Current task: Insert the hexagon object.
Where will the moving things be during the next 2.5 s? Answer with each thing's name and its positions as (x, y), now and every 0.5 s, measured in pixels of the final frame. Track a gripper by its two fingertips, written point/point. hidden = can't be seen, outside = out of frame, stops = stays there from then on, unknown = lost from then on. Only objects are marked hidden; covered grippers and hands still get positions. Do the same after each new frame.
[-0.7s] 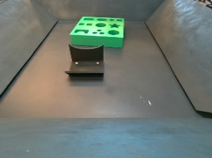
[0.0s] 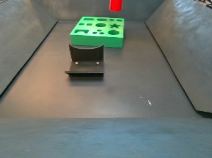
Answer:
red hexagonal peg: (116, 1) (115, 16) (114, 19) (113, 20) (115, 24) (124, 30)
green shape-sorting block: (98, 31) (98, 31) (98, 31) (98, 32) (100, 32) (108, 34)
robot gripper: outside (109, 15)/(123, 16) (108, 15)/(121, 17) (106, 16)/(119, 19) (109, 20)/(122, 22) (117, 26)/(131, 28)

